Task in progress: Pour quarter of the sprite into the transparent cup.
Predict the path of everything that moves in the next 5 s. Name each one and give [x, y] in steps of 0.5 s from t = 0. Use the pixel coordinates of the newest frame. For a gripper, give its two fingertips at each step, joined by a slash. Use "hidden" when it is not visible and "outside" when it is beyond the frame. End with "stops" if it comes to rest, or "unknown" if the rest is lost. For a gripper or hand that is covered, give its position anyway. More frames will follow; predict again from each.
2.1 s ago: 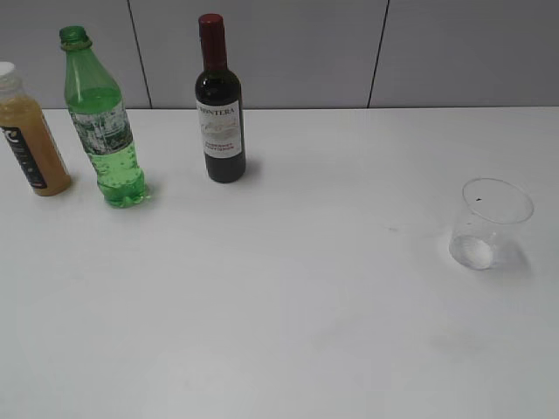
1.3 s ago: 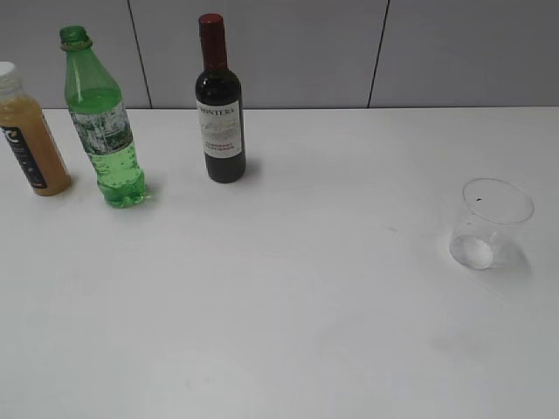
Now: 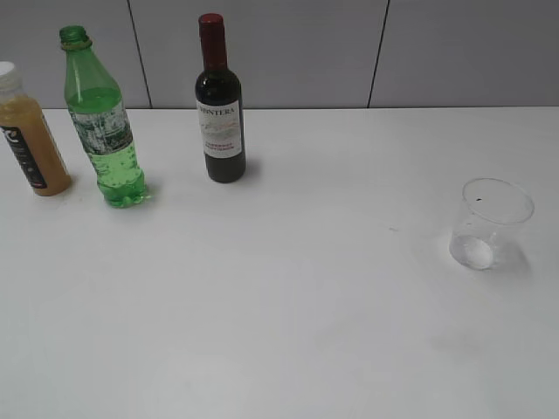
transparent cup: [487, 223] [487, 223] [487, 223] [487, 223] [487, 223] [487, 223] [487, 223] [487, 223] [487, 223] [482, 219] [434, 222]
right gripper: outside outside outside [506, 216]/[557, 218] [492, 234]/[550, 233] [471, 264]/[536, 257] [456, 259]/[519, 256] [447, 245]/[512, 243] [440, 230]/[505, 230] [434, 226]/[488, 224] [388, 238]/[426, 220]

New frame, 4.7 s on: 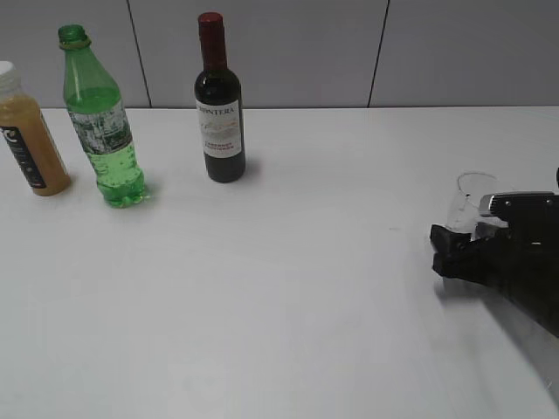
transparent cup: [480, 218] [408, 224] [331, 228] [262, 228] [241, 230] [240, 245] stops
right gripper: [432, 227]/[480, 223] [363, 245]/[396, 218] [291, 259]/[313, 217] [228, 267]/[241, 218] [212, 268]/[224, 222] [215, 289]/[226, 242] [230, 294]/[241, 238] [307, 265]/[327, 220] [398, 159]/[433, 152] [463, 144]/[466, 110] outside

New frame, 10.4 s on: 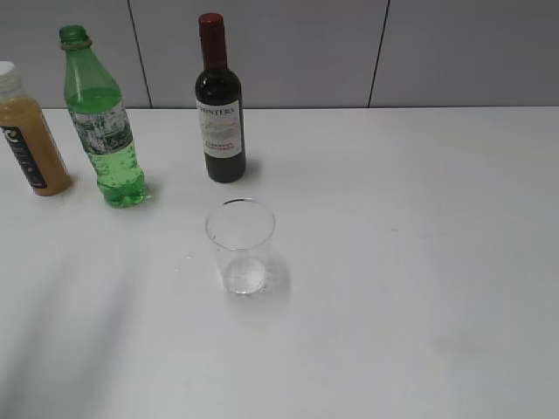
green sprite bottle: [103, 123] [103, 123] [103, 123] [103, 123] [104, 122] [106, 119] [109, 116] [109, 114] [106, 113] [71, 113] [73, 148]
left gripper: outside outside [30, 104]/[90, 115] [57, 120]/[112, 129] [74, 129]/[127, 134] [82, 123]/[137, 125] [89, 117]/[146, 115] [89, 114]/[146, 113] [85, 114]/[141, 112] [50, 115]/[110, 113] [47, 148]/[116, 148]

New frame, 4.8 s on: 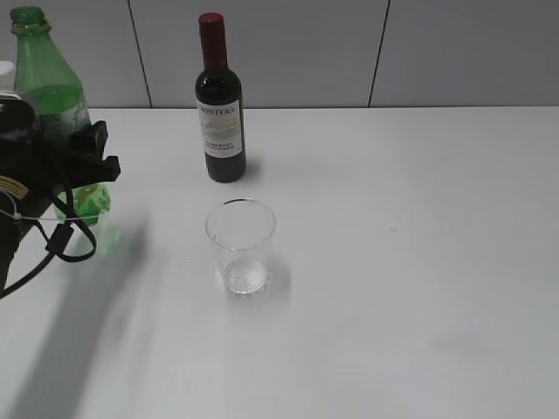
green sprite bottle: [59, 124] [94, 185] [96, 203] [91, 205] [83, 202] [90, 197] [93, 195] [93, 190] [94, 192] [94, 188] [95, 184]
left gripper: [37, 124]/[102, 123] [63, 184]/[136, 184] [63, 202]/[136, 203] [65, 187]/[134, 206] [61, 173]/[122, 203] [76, 162]/[128, 210] [87, 158]/[122, 215] [94, 155]/[117, 218] [100, 154]/[113, 220] [100, 150]/[111, 217] [102, 145]/[109, 214]

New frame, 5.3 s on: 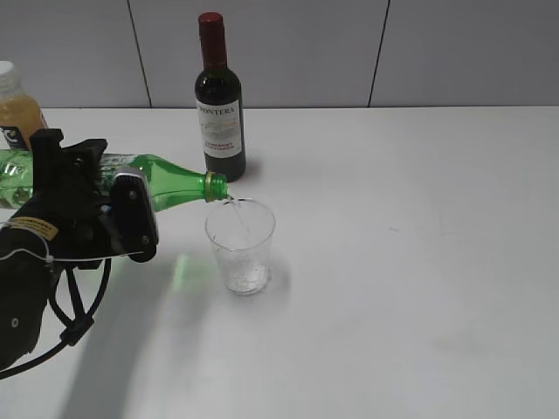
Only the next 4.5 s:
green sprite bottle: [95, 182] [95, 182] [96, 180] [94, 153] [91, 125] [103, 111] [126, 114] [117, 118] [115, 121] [113, 124]
left gripper: [105, 141]/[108, 210] [106, 141]/[108, 210] [106, 141]/[109, 209] [91, 129]/[118, 170] [76, 118]/[127, 131] [80, 111]/[141, 109] [102, 111]/[158, 111] [93, 115]/[147, 115] [86, 121]/[143, 120] [78, 126]/[140, 126]

